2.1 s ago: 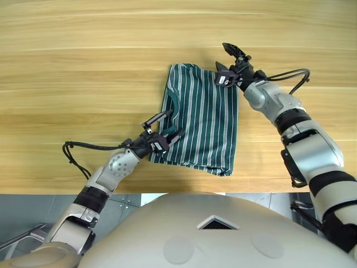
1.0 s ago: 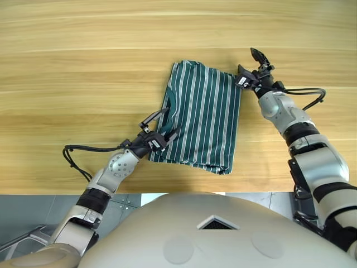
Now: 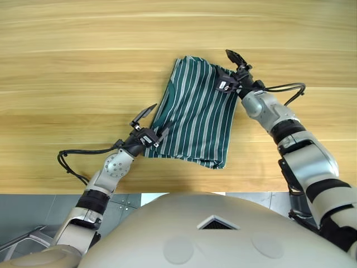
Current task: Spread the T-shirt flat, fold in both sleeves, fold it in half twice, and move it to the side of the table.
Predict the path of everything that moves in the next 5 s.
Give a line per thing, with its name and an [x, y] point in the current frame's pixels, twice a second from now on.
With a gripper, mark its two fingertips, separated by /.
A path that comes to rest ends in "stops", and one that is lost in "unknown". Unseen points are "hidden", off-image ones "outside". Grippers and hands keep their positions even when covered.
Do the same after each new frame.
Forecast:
green striped T-shirt: [196, 113] [194, 111] [193, 111] [191, 112] [185, 106] [180, 103] stops
left gripper: [157, 104]/[171, 122] [156, 84]/[171, 103] [161, 37]/[173, 61] [178, 47]/[178, 68] [164, 42]/[168, 64] [145, 47]/[156, 67] [138, 82]/[148, 101] [142, 135]/[147, 155] [152, 140]/[154, 160] [156, 141]/[157, 156] [155, 144]/[155, 153]
right gripper: [226, 50]/[218, 67] [223, 42]/[207, 61] [207, 114]/[202, 131] [203, 121]/[201, 137] [218, 82]/[205, 103] [227, 58]/[209, 81] [228, 53]/[213, 75] [231, 44]/[218, 66] [235, 44]/[221, 66] [235, 45]/[221, 67] [239, 66]/[228, 86]

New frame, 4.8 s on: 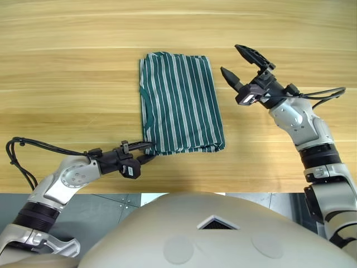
green striped T-shirt: [180, 104] [179, 103] [178, 103] [179, 102] [179, 100] [180, 99] [183, 107] [183, 88] [183, 76] [183, 70] [183, 70]
left gripper: [156, 144]/[156, 155] [153, 144]/[153, 150] [152, 143]/[152, 146] [153, 140]/[153, 144] [153, 137]/[153, 141] [152, 138]/[152, 141] [158, 151]/[158, 154] [154, 109]/[155, 112] [153, 75]/[154, 78] [147, 52]/[153, 63] [130, 38]/[149, 57]
right gripper: [235, 45]/[220, 67] [244, 90]/[236, 109] [239, 122]/[237, 138] [218, 127]/[218, 142] [214, 134]/[215, 143] [214, 139]/[214, 142] [223, 138]/[222, 142] [223, 99]/[222, 103] [218, 59]/[217, 63] [217, 33]/[212, 46] [223, 16]/[210, 41]

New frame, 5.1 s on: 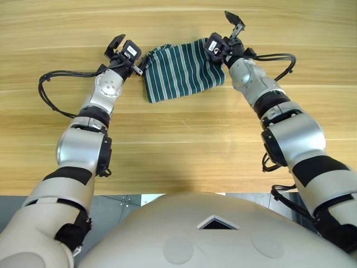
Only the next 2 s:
green striped T-shirt: [183, 70] [183, 70] [185, 68] [260, 58] [322, 76]
left gripper: [124, 35]/[148, 55] [58, 62]/[91, 61] [71, 66]/[102, 61] [80, 64]/[109, 60] [75, 72]/[103, 66]
right gripper: [225, 11]/[210, 39] [264, 0]/[220, 2] [189, 26]/[181, 52] [296, 45]/[292, 48] [353, 84]/[349, 86]

